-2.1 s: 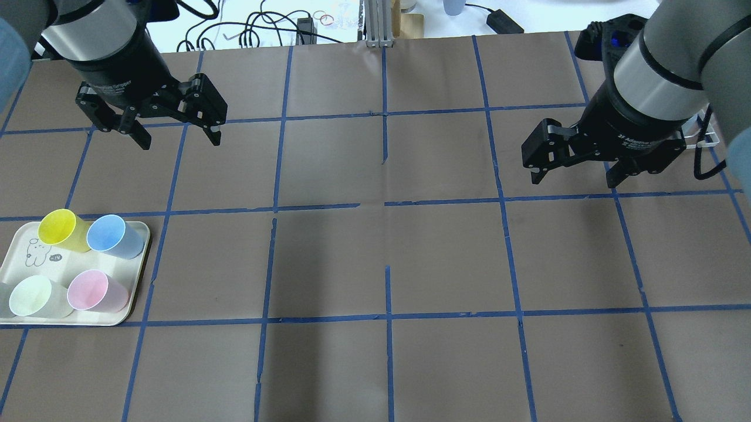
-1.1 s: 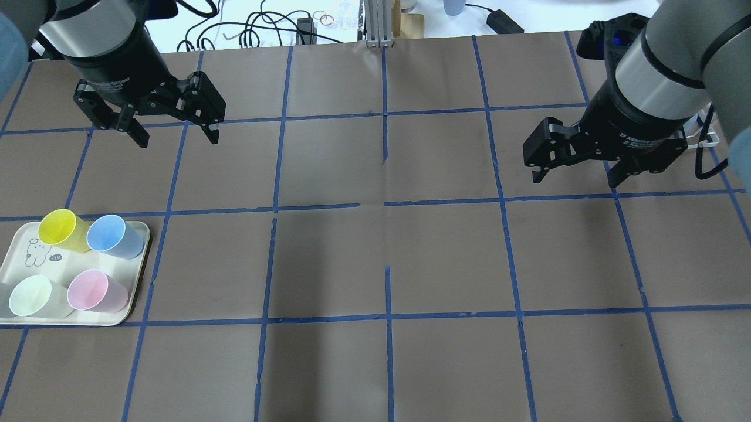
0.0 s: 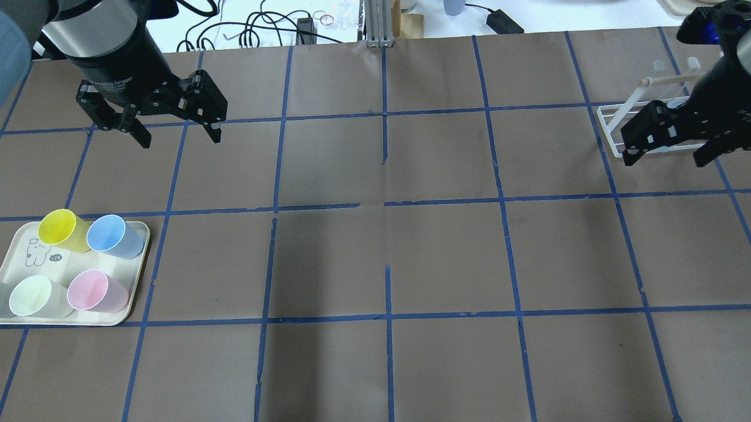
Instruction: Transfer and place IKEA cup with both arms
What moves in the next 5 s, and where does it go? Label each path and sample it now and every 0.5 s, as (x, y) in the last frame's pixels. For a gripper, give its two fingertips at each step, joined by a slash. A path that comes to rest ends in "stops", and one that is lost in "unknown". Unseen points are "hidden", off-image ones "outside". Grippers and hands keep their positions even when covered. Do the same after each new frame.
light blue cup: hidden (665, 128) (665, 128) (665, 128) (665, 128) (665, 128) (665, 128) (665, 128) (663, 128) (667, 128) (683, 120)
robot's right gripper: (628, 159)/(694, 160) (673, 143)/(733, 137) (675, 129)/(728, 119) (669, 123)/(717, 110) (671, 122)/(717, 107) (663, 122)/(707, 109) (656, 121)/(698, 108) (655, 121)/(697, 108) (657, 122)/(695, 110) (663, 119)/(693, 110) (678, 111)/(710, 101)

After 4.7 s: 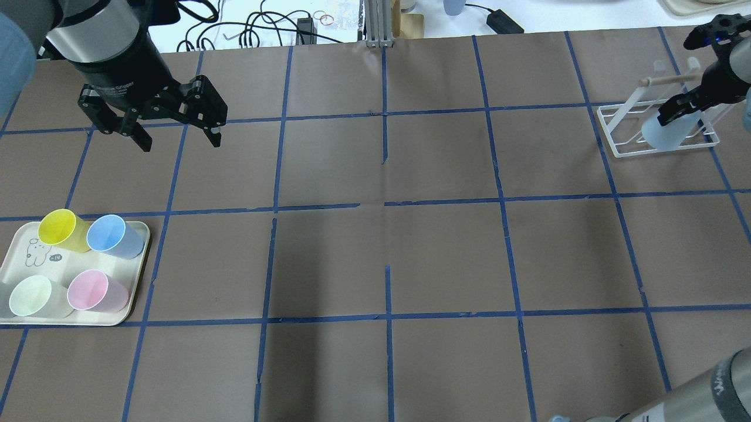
light blue cup: (670, 127) (691, 115) (707, 109) (643, 116) (558, 126) (475, 130) (397, 119) (362, 110) (351, 102) (341, 96) (334, 104)
robot's left gripper: (151, 147)/(215, 142) (151, 145)/(215, 141) (150, 144)/(215, 139) (178, 149)/(238, 139) (209, 174)/(261, 161) (239, 177)/(282, 156) (260, 177)/(284, 139) (273, 141)/(267, 86) (291, 140)/(273, 83) (319, 167)/(309, 110) (325, 169)/(316, 112)
robot's right gripper: (667, 118)/(697, 108) (687, 105)/(720, 94) (705, 94)/(741, 83) (660, 99)/(697, 94) (553, 105)/(592, 107) (463, 122)/(502, 129) (379, 106)/(415, 128) (361, 69)/(381, 111) (355, 67)/(365, 113) (352, 70)/(362, 115) (345, 78)/(355, 123)

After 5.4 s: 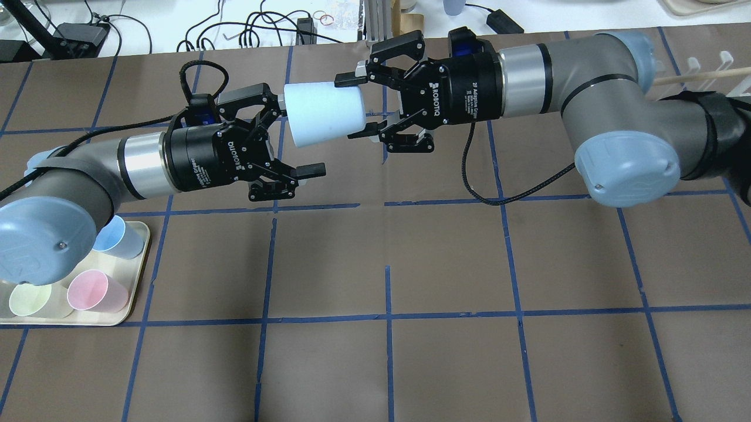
light blue cup: (325, 113) (324, 115) (324, 115) (322, 112) (311, 114) (248, 159) (174, 199) (65, 216) (1, 216) (1, 226) (3, 236)
robot's left gripper: (328, 165)/(318, 107) (333, 153)/(326, 113) (333, 136)/(332, 130) (330, 131)/(330, 128) (325, 137)/(325, 134) (266, 180)/(267, 179) (162, 213)/(165, 212) (45, 223)/(47, 223) outside outside outside
robot's right gripper: (336, 85)/(347, 130) (336, 88)/(347, 133) (336, 89)/(347, 135) (347, 71)/(360, 137) (400, 37)/(405, 107) (466, 70)/(483, 126) (504, 123)/(546, 162) (524, 155)/(582, 176) (528, 166)/(590, 178) (536, 168)/(600, 176) (540, 168)/(605, 175)

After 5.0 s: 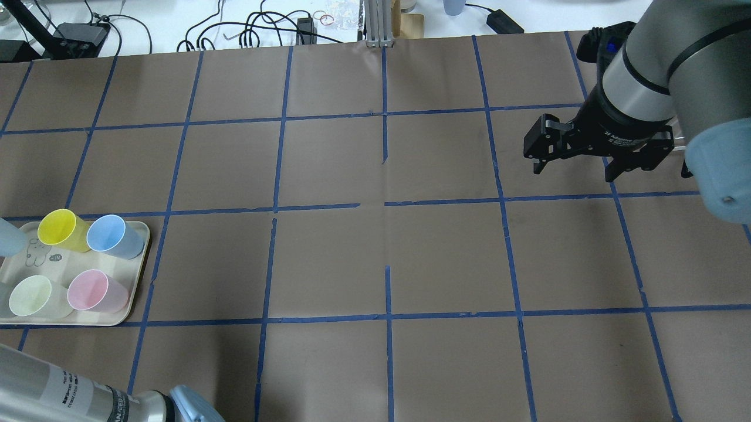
robot's left gripper: outside outside outside outside outside outside outside (13, 167)/(61, 161) (99, 181)/(160, 177) (150, 171)/(211, 168) (163, 157)/(223, 154)

